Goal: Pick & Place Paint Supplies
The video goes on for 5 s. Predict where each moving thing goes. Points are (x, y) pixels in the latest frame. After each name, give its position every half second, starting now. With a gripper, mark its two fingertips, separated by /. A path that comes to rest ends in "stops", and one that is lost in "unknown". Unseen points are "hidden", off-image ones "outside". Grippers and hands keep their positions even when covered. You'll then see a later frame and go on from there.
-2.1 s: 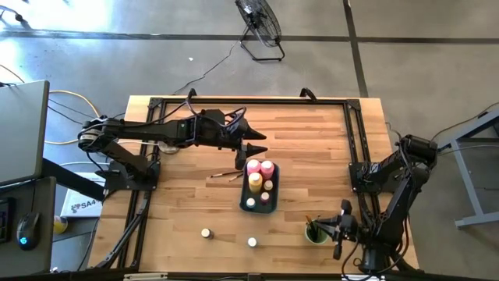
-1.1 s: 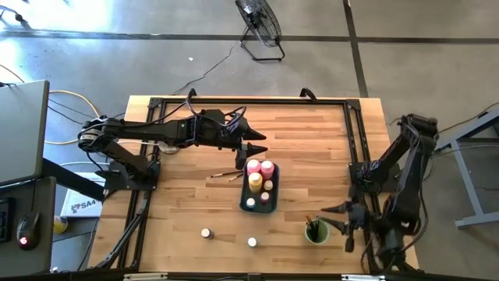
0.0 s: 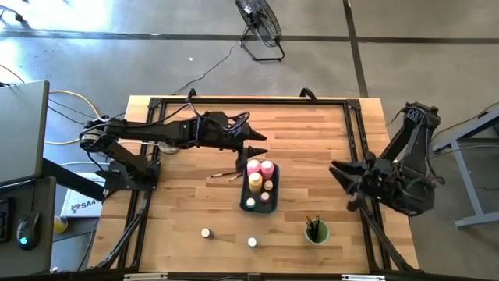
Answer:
robot's left gripper: (267, 139)/(268, 150) (263, 142)/(264, 154) (259, 144)/(259, 156) (257, 149)/(257, 161) (257, 152)/(255, 163) (257, 145)/(256, 157) (265, 139)/(266, 150) (269, 135)/(272, 146) (246, 115)/(249, 122) (219, 131)/(220, 133) (212, 153)/(213, 153)
robot's right gripper: (331, 168)/(333, 164) (323, 144)/(326, 141) (316, 136)/(319, 134) (316, 125)/(319, 123) (315, 121)/(318, 119) (308, 119)/(312, 118) (303, 121)/(307, 118) (303, 122)/(307, 118) (300, 127)/(304, 121) (293, 140)/(296, 134) (293, 141)/(295, 135)

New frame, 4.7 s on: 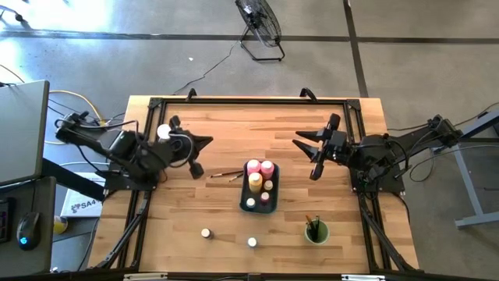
robot's left gripper: (213, 137)/(214, 138) (213, 155)/(213, 155) (212, 140)/(212, 140) (209, 140)/(209, 140) (210, 149)/(210, 149) (208, 162)/(208, 162) (210, 160)/(212, 164) (212, 165)/(215, 173) (210, 171)/(213, 178) (210, 169)/(213, 176) (209, 164)/(212, 171)
robot's right gripper: (293, 140)/(296, 133) (293, 141)/(295, 135) (292, 142)/(295, 136) (292, 133)/(295, 127) (291, 128)/(295, 122) (290, 133)/(292, 127) stops

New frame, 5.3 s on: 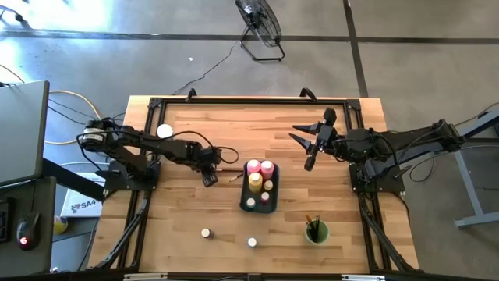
long dark paintbrush: (226, 171) (228, 165) (227, 167) (228, 157) (239, 137) (247, 113) (257, 120) (262, 129) (262, 131) stops
robot's left gripper: (209, 165)/(212, 171) (211, 170)/(211, 171) (213, 172)/(213, 172) (212, 161)/(212, 161) (214, 137)/(214, 137) (228, 116)/(228, 116) (237, 130)/(237, 130) (240, 142)/(240, 142) stops
robot's right gripper: (290, 134)/(292, 127) (290, 134)/(292, 127) (290, 134)/(292, 127) (290, 133)/(293, 127) (299, 122)/(303, 116) (309, 122)/(312, 116) (285, 141)/(286, 134) (269, 146)/(269, 141) (265, 139)/(266, 135) (267, 136)/(268, 131) (267, 130)/(268, 126)

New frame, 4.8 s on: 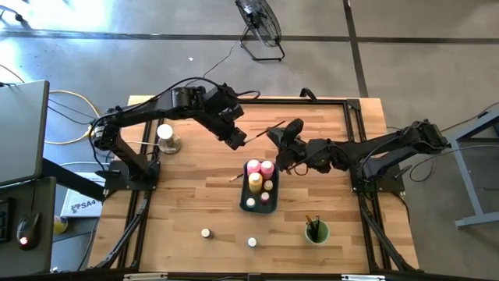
long dark paintbrush: (264, 133) (264, 133) (264, 134) (265, 134) (266, 136) (267, 142) (283, 143) (299, 144) (313, 150) (319, 171) (322, 182)
robot's left gripper: (244, 144)/(244, 144) (244, 145)/(244, 145) (244, 145)/(244, 145) (243, 145)/(244, 145) (246, 145)/(249, 148) (243, 133)/(246, 135) (241, 123)/(244, 125) (254, 112)/(255, 119) (284, 138)/(281, 149) (304, 158)/(302, 169) (315, 172)/(313, 184)
robot's right gripper: (267, 133)/(268, 129) (267, 127)/(268, 123) (266, 127)/(266, 127) (266, 128)/(266, 128) (267, 128)/(267, 128) (268, 137)/(268, 136) (280, 139)/(280, 139) (291, 140)/(291, 140) (306, 156)/(306, 156) (316, 180)/(316, 180) (317, 188)/(317, 187)

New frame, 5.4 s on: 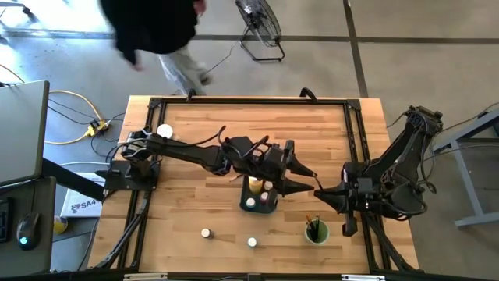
long dark paintbrush: (321, 187) (320, 187) (314, 181) (313, 181) (313, 181) (312, 185) (309, 189) (308, 190) (307, 190) (308, 189) (318, 184)
robot's left gripper: (318, 176)/(315, 187) (318, 177)/(314, 189) (319, 169)/(318, 181) (319, 173)/(319, 178) (319, 173)/(319, 174) (318, 175)/(318, 176) (316, 181)/(316, 182) (314, 183)/(314, 184) (313, 183)/(313, 183) (313, 183)/(313, 184) (313, 178)/(314, 188)
robot's right gripper: (316, 193)/(316, 193) (314, 192)/(314, 191) (310, 187)/(310, 187) (310, 187)/(310, 187) (310, 187)/(310, 187) (312, 187)/(312, 181) (315, 200)/(313, 192) (306, 198)/(305, 190) (302, 192)/(301, 188) (301, 190)/(301, 190) (308, 187)/(308, 186)

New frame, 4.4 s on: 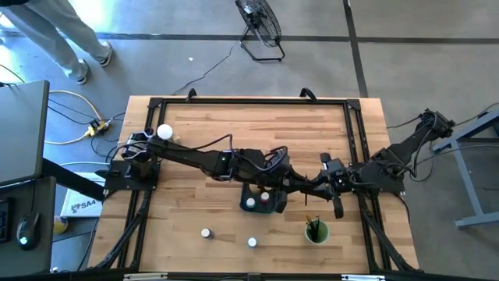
long dark paintbrush: (306, 190) (316, 185) (324, 189) (330, 206) (324, 219) (317, 226) stops
robot's left gripper: (313, 183)/(313, 184) (313, 179)/(314, 187) (312, 172)/(313, 183) (312, 169)/(312, 180) (311, 172)/(309, 183) (310, 173)/(308, 184) (309, 178)/(306, 189) (308, 179)/(306, 189) (306, 183)/(302, 193) (296, 162)/(297, 173) (277, 150)/(278, 156)
robot's right gripper: (301, 191)/(301, 189) (305, 188)/(304, 188) (323, 184)/(323, 183) (329, 201)/(329, 200) (322, 214)/(322, 214) (319, 221)/(319, 220) (316, 226)/(316, 225) (315, 228)/(317, 222) (326, 220)/(326, 214) (332, 193)/(333, 188) (313, 188)/(313, 187)

